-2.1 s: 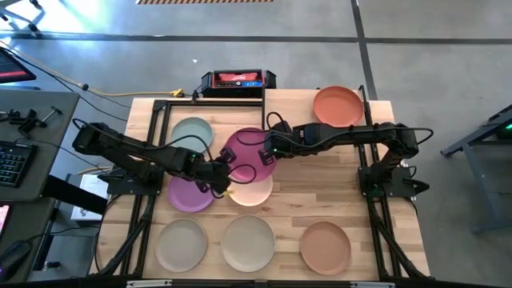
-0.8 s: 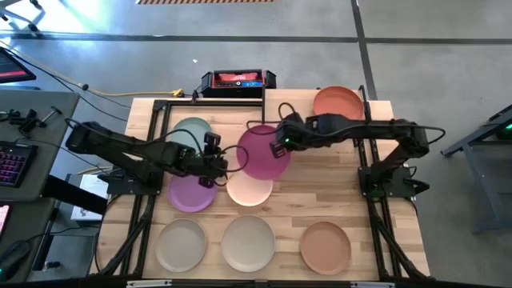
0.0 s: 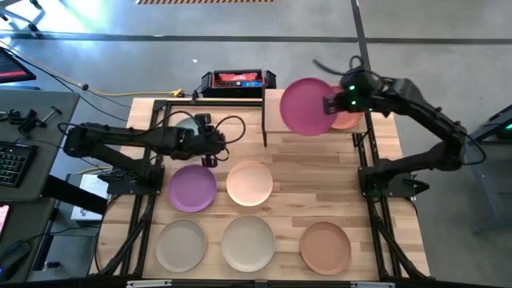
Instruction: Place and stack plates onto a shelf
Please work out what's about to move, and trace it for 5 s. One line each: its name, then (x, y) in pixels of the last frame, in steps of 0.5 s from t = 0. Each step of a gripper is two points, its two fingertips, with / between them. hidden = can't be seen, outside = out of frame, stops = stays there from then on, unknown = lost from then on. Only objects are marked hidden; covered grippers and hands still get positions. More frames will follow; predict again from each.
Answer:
magenta plate: (309, 106) (321, 104) (331, 100) (342, 96) (341, 100) (339, 103) (339, 103) (340, 104) (340, 105) (336, 105) (335, 105)
robot's left gripper: (219, 131)/(220, 138) (217, 122)/(219, 128) (213, 115)/(215, 121) (207, 108)/(210, 114) (206, 107)/(209, 113) (206, 108)/(209, 114) (206, 108)/(209, 114) (206, 108)/(209, 114) (206, 108)/(209, 114) (208, 106)/(211, 112) (205, 109)/(207, 115)
robot's right gripper: (335, 101)/(335, 101) (345, 99)/(345, 99) (351, 105)/(351, 105) (364, 105)/(364, 105) (359, 110)/(359, 110) (359, 114)/(359, 114) (360, 116)/(360, 116) (361, 116)/(361, 116) (361, 114)/(363, 116) (357, 113)/(360, 115) (356, 112)/(359, 115)

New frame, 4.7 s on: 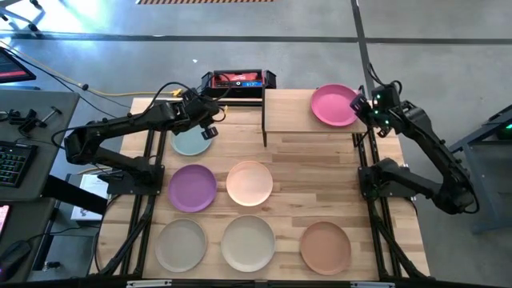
robot's left gripper: (208, 106)/(211, 112) (200, 112)/(203, 118) (194, 129)/(197, 135) (188, 133)/(190, 139) (189, 139)/(191, 144) (189, 139)/(191, 144) (187, 142)/(189, 147) (186, 148)/(189, 154) stops
robot's right gripper: (356, 114)/(358, 116) (357, 112)/(359, 115) (342, 109)/(344, 111) (309, 126)/(311, 127) (284, 158)/(286, 158) (274, 190)/(276, 189) (266, 204)/(268, 201) (265, 218)/(268, 215) (267, 225)/(270, 222) stops

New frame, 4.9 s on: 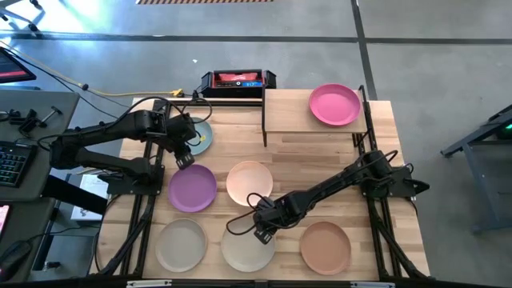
beige plate: (248, 243) (249, 243) (250, 243) (253, 239) (258, 233) (263, 225) (270, 197) (280, 159) (316, 112) (341, 103) (342, 95)
robot's left gripper: (186, 147)/(189, 152) (186, 147)/(189, 152) (186, 147)/(189, 152) (186, 147)/(189, 152) (186, 147)/(189, 152) (182, 149)/(185, 154) (176, 155)/(179, 161) (183, 154)/(186, 159) (202, 139)/(204, 145) (202, 132)/(204, 138) (208, 116)/(211, 122)
robot's right gripper: (266, 226)/(269, 223) (266, 228)/(269, 225) (268, 226)/(269, 226) (272, 225)/(272, 225) (274, 217)/(274, 217) (276, 203)/(276, 203) (281, 184)/(281, 184) (302, 143)/(302, 143) (345, 104)/(345, 104) (366, 114)/(366, 114) (361, 110)/(361, 110)

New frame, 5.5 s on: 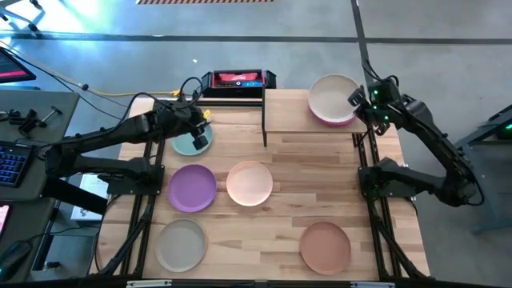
robot's left gripper: (206, 116)/(209, 122) (202, 121)/(205, 127) (202, 121)/(205, 127) (202, 121)/(205, 127) (203, 122)/(206, 128) (203, 123)/(206, 128) (202, 123)/(206, 128) (202, 123)/(206, 128) (202, 123)/(206, 128) (201, 124)/(205, 129) (195, 142)/(199, 146)
robot's right gripper: (354, 112)/(354, 112) (357, 116)/(357, 116) (354, 115)/(354, 115) (353, 115)/(353, 115) (353, 115)/(353, 115) (354, 115)/(354, 115) (352, 115)/(352, 115) (351, 113)/(354, 116) (358, 110)/(361, 113) (346, 111)/(349, 114) (331, 110)/(333, 112)

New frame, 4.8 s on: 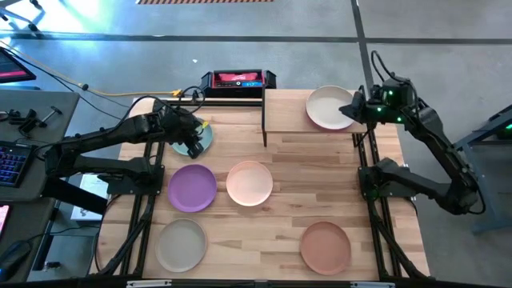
purple plate: (192, 188) (192, 188) (192, 188) (192, 188) (192, 188) (192, 188) (192, 188) (193, 188) (197, 190) (202, 192) (200, 194)
robot's left gripper: (198, 133)/(202, 138) (187, 151)/(190, 156) (188, 155)/(190, 161) (189, 162)/(190, 168) (196, 167)/(198, 172) (206, 163)/(206, 169) (207, 166)/(206, 172) (207, 166)/(207, 171) (207, 167)/(206, 171) (207, 171)/(206, 172) (202, 171)/(202, 172)
robot's right gripper: (339, 109)/(341, 112) (322, 120)/(323, 121) (311, 134)/(313, 133) stops

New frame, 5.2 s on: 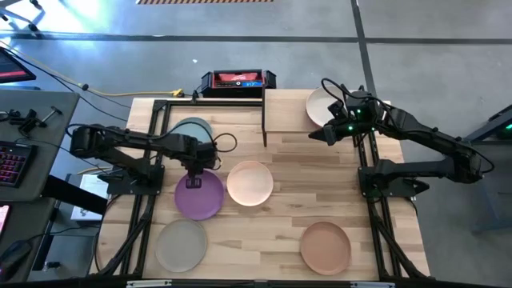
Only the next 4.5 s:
purple plate: (199, 194) (200, 194) (204, 188) (216, 176) (228, 165) (228, 164) (224, 167) stops
robot's left gripper: (201, 171)/(201, 171) (200, 170)/(200, 170) (203, 164)/(203, 164) (212, 147)/(212, 147) (218, 139)/(218, 139) (217, 140)/(217, 140) (211, 142)/(211, 142) stops
robot's right gripper: (309, 136)/(310, 135) (309, 136)/(310, 135) (310, 137)/(311, 136) (310, 139)/(313, 137) (296, 141)/(297, 140) (274, 146)/(276, 144) (266, 158)/(269, 156) (252, 161)/(257, 159) (246, 159)/(251, 156) (246, 160)/(252, 157)

